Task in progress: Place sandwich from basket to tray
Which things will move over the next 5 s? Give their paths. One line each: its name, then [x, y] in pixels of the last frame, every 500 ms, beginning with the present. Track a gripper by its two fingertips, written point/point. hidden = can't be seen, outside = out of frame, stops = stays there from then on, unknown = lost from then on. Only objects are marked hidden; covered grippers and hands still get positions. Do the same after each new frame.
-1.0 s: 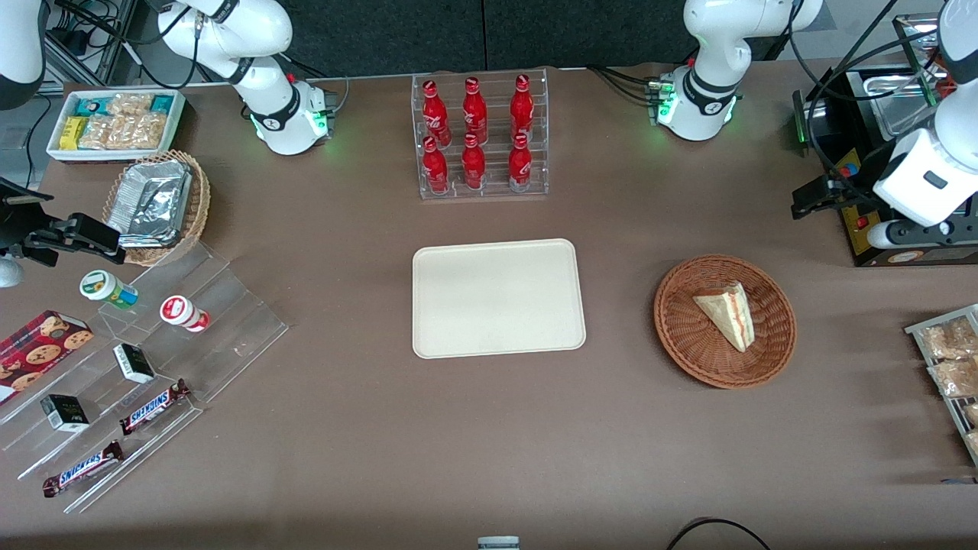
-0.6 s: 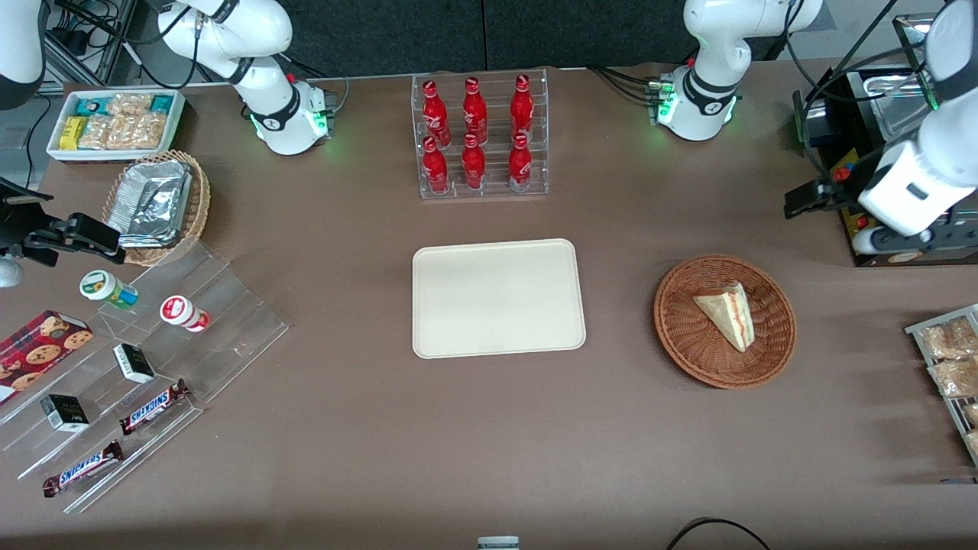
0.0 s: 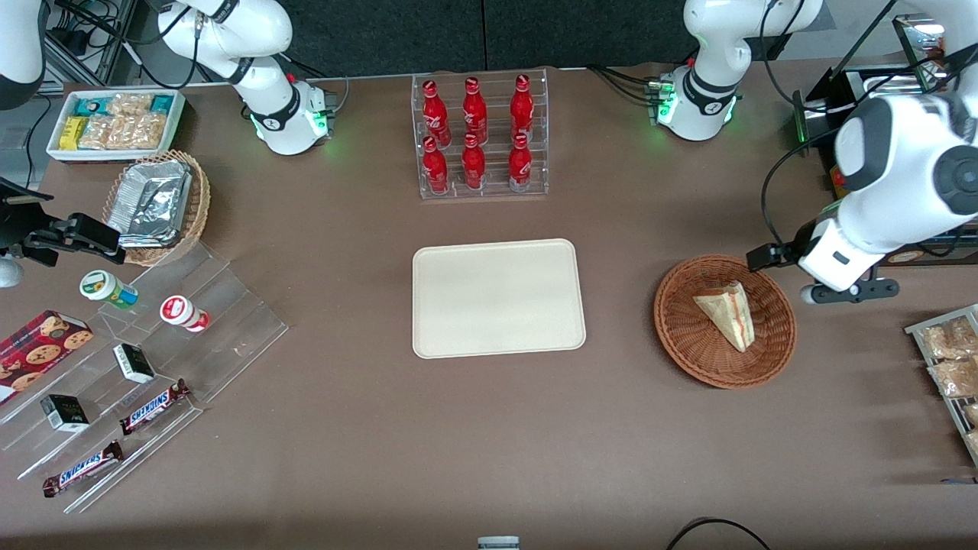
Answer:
triangular sandwich: [729, 313] [729, 313] [729, 313] [729, 313] [697, 314] [662, 315] [619, 315] [542, 307] [507, 302] stops
gripper: [753, 267]/[801, 262] [737, 293]/[777, 279] [729, 312]/[760, 289] [711, 314]/[741, 292] [721, 301]/[734, 293] [703, 297]/[711, 294] [610, 290]/[618, 288] [526, 286]/[534, 285] [501, 283]/[509, 282] [498, 286]/[508, 285] [482, 288]/[520, 285]

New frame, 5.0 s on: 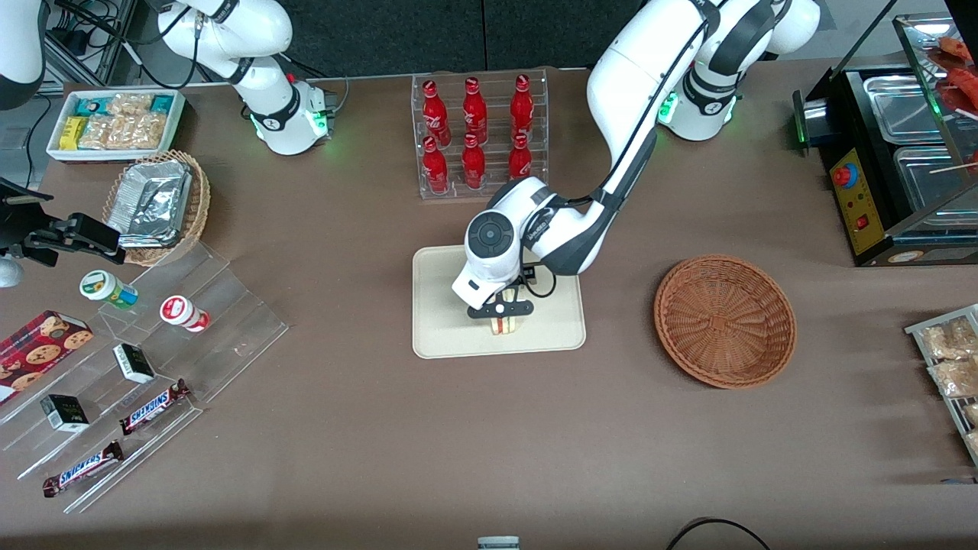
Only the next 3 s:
gripper: [482, 288]/[519, 285] [482, 294]/[523, 293] [519, 303]/[563, 301] [583, 328]/[630, 321] [643, 329]/[692, 323] [689, 319]/[739, 314] [747, 275]/[798, 272]

